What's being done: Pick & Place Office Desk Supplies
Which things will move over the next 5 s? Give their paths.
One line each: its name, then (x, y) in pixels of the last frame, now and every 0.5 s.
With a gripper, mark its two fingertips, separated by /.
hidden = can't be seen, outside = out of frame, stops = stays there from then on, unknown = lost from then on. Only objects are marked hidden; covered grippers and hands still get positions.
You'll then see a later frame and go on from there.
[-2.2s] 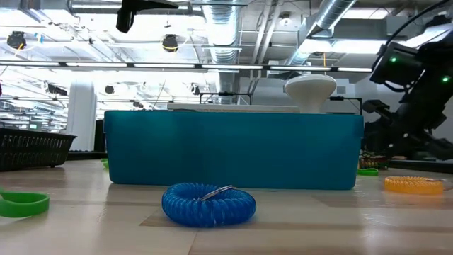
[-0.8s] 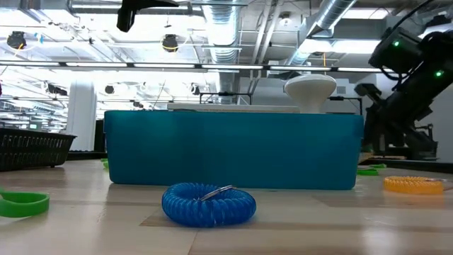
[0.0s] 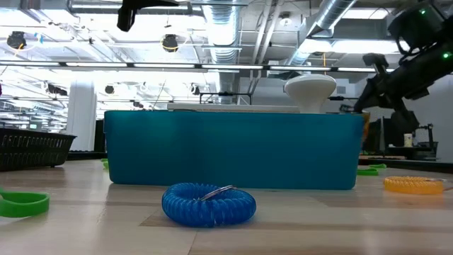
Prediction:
yellow and green crayon box: (355, 130) (338, 99) (327, 64) (316, 28) (297, 7) (270, 1) (261, 1) (258, 1) (258, 1) (258, 1) (248, 1)
robot's left gripper: (180, 3)/outside outside outside outside outside outside outside outside outside outside outside
robot's right gripper: (355, 107)/(355, 107) (344, 74)/(344, 74) (343, 34)/(343, 34) (323, 4)/(323, 4) outside outside outside outside outside outside outside

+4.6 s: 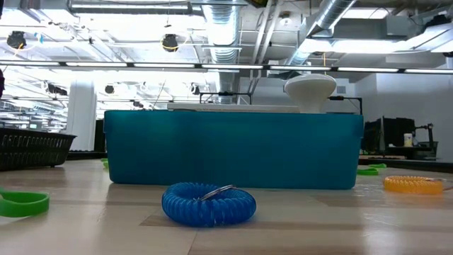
yellow and green crayon box: (258, 1) (244, 1) (222, 1) (195, 6) (210, 13) (240, 27) (269, 44) (261, 67) (248, 89) (244, 104) (244, 113)
robot's left gripper: outside outside outside (189, 11)/(194, 4) (213, 27)/(220, 17) (230, 45)/(240, 33) (271, 64)/(282, 52) (260, 82)/(273, 75) (242, 105)/(255, 100) (230, 125)/(244, 120) (229, 125)/(246, 119)

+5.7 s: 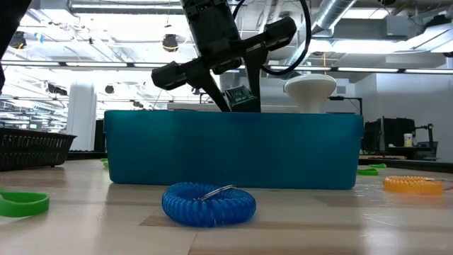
yellow and green crayon box: (245, 126) (247, 136) (248, 143) stops
robot's left gripper: (233, 124)/(256, 115) (227, 122)/(254, 111) (228, 98)/(254, 86) (176, 30)/(188, 23) (133, 8)/(140, 0) (111, 7)/outside outside (44, 31)/(48, 22) (10, 74)/(25, 69) (34, 98)/(51, 93) (115, 78)/(126, 67)

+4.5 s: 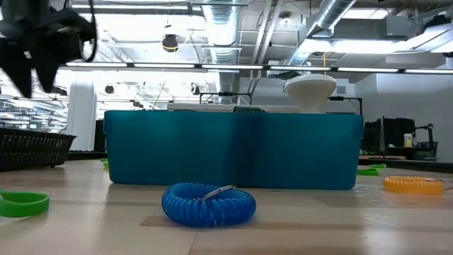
robot's left gripper: (34, 98)/(51, 93) (115, 78)/(126, 67) (155, 43)/(161, 29) (163, 18)/(165, 1) outside outside outside outside outside outside (141, 17)/outside

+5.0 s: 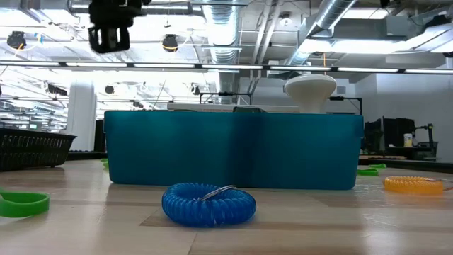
robot's left gripper: (141, 17)/outside (153, 36)/(154, 7) outside outside outside outside outside outside outside stops
robot's right gripper: outside outside outside outside (341, 4)/(347, 16) (360, 49)/(369, 56) (368, 69)/(378, 72) (358, 97)/(368, 98) (368, 139)/(380, 142) (364, 150)/(375, 153) (365, 158)/(376, 161)

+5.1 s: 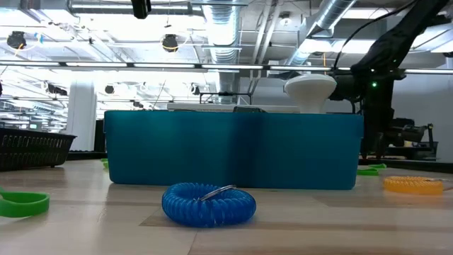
green silicone wristband: (377, 166) (377, 166) (385, 165) (388, 164) (389, 163) (374, 128) (360, 93) (367, 69) (380, 30) (414, 13) hidden
robot's right gripper: (365, 158)/(375, 161) (369, 158)/(379, 161) (370, 166)/(381, 168) (376, 165)/(385, 167) (380, 166)/(381, 166) (353, 133)/(353, 133) (347, 87)/(347, 87) (361, 59)/(361, 59) (376, 15)/(376, 15) outside outside

